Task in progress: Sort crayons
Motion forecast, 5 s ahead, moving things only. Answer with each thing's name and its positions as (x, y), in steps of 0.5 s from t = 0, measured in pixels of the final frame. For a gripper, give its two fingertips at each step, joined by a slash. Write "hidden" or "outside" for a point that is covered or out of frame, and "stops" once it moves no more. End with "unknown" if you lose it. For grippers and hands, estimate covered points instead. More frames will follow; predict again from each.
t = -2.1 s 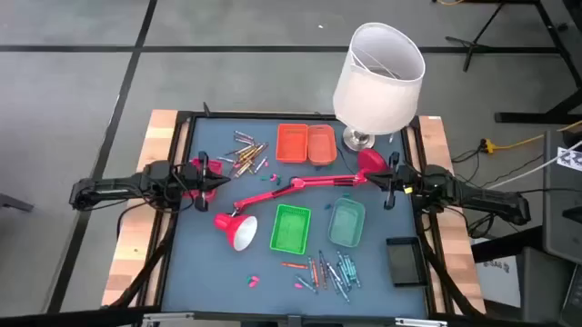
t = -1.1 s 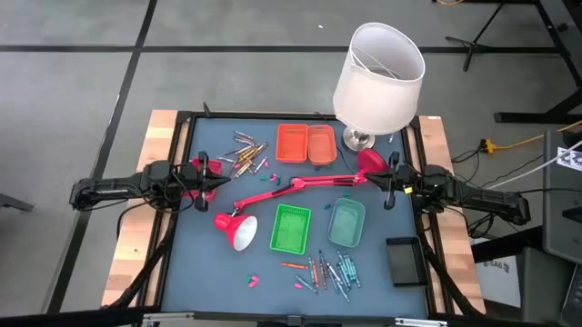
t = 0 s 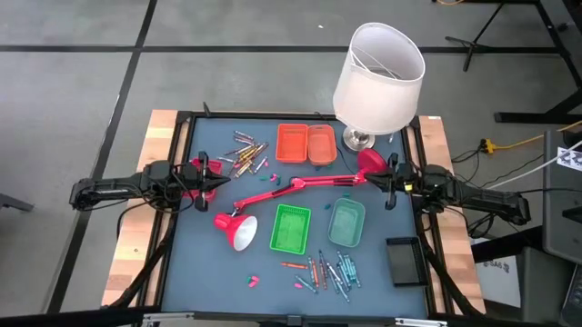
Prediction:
robot's right gripper: (364, 176)/(364, 176) (381, 185)/(377, 176) (370, 195)/(365, 189) (347, 240)/(344, 233) (341, 275)/(344, 267) (354, 290)/(360, 283) stops

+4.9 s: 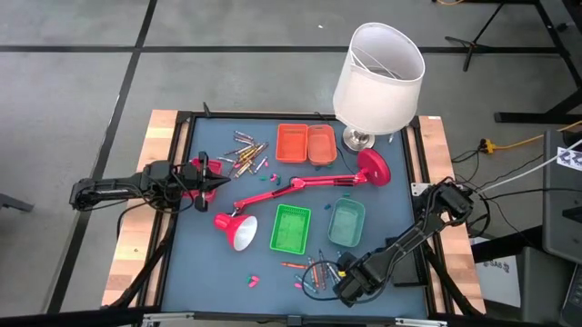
robot's left gripper: (231, 180)/(231, 180) (231, 180)/(231, 180) (231, 180)/(231, 180) (231, 180)/(231, 180) (231, 180)/(231, 180) (231, 180)/(231, 180) (228, 176)/(228, 176) (226, 158)/(226, 159) (236, 127)/(240, 133) (239, 128)/(242, 134) (235, 142)/(237, 148)
robot's right gripper: (357, 289)/(362, 283) (360, 286)/(361, 285) (363, 285)/(364, 284) (359, 255)/(360, 254) (351, 231)/(352, 230) (351, 224)/(351, 222) (352, 230)/(354, 223) (351, 231)/(354, 222) stops

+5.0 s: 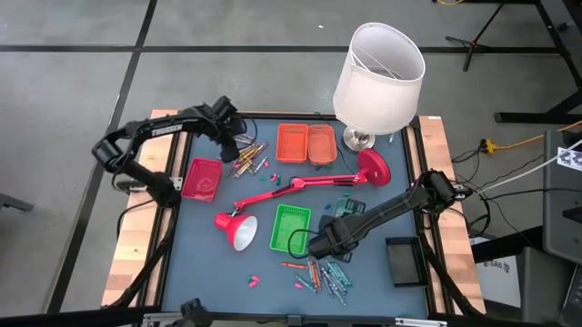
robot's left gripper: (235, 142)/(237, 148) (230, 146)/(232, 152) (229, 150)/(231, 156) (231, 152)/(231, 154) (231, 150)/(232, 151) (235, 139)/(235, 140) (223, 152)/(223, 153) (201, 176)/(201, 176) (199, 181)/(199, 181) (199, 179)/(203, 182) (200, 179)/(204, 182)
robot's right gripper: (348, 233)/(350, 224) (345, 234)/(348, 225) (345, 234)/(348, 225) (345, 234)/(348, 225) (345, 234)/(348, 225) (346, 234)/(349, 226) (351, 237)/(353, 228) (344, 263)/(346, 253) (334, 295)/(336, 284) (341, 303)/(344, 293) (340, 309)/(343, 300)

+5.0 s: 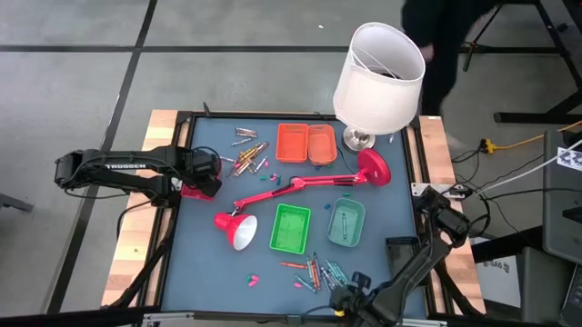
teal crayon: (335, 277) (335, 277) (334, 277) (335, 278) (338, 273) (340, 264) hidden hidden hidden hidden hidden
robot's left gripper: (200, 179)/(204, 182) (200, 179)/(205, 182) (202, 178)/(207, 181) (202, 178)/(207, 181) (207, 177)/(211, 180) (209, 177)/(214, 180) (225, 162)/(229, 165) (233, 151)/(235, 155) (232, 157)/(233, 161) stops
robot's right gripper: (340, 309)/(343, 300) (339, 307)/(342, 298) (340, 302)/(341, 300) (340, 301)/(341, 300) (349, 276)/(350, 274) (350, 236)/(351, 235) (347, 225)/(348, 224) (345, 228)/(350, 222) (344, 227)/(349, 220) stops

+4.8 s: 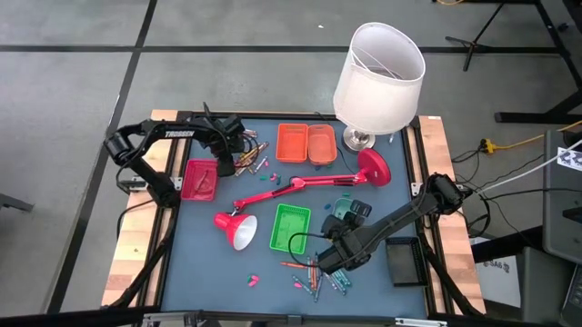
peach crayon: (246, 153) hidden hidden hidden hidden hidden (289, 148) stops
robot's left gripper: (229, 158)/(230, 162) (230, 159)/(230, 160) (230, 158)/(230, 158) (252, 139)/(252, 139) (285, 135)/(285, 135) (292, 141)/(292, 142) (283, 134)/(286, 139) (249, 148)/(251, 153) (234, 158)/(236, 162) (230, 166)/(232, 170) (229, 170)/(231, 173)

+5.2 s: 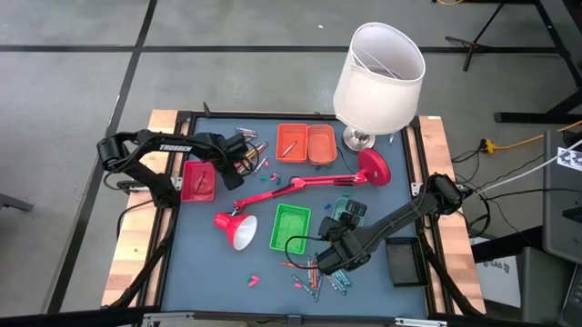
robot's left gripper: (230, 170)/(232, 174) (230, 169)/(232, 172) (231, 170)/(231, 170) (236, 158)/(236, 158) (211, 170)/(211, 170) (193, 184)/(193, 184) (194, 182)/(198, 185) stops
robot's right gripper: (339, 225)/(342, 218) (341, 229)/(345, 221) (349, 251)/(353, 243) (349, 275)/(353, 267) (345, 279)/(349, 270) (343, 281)/(347, 272) (341, 291)/(344, 282) (337, 299)/(341, 291) stops

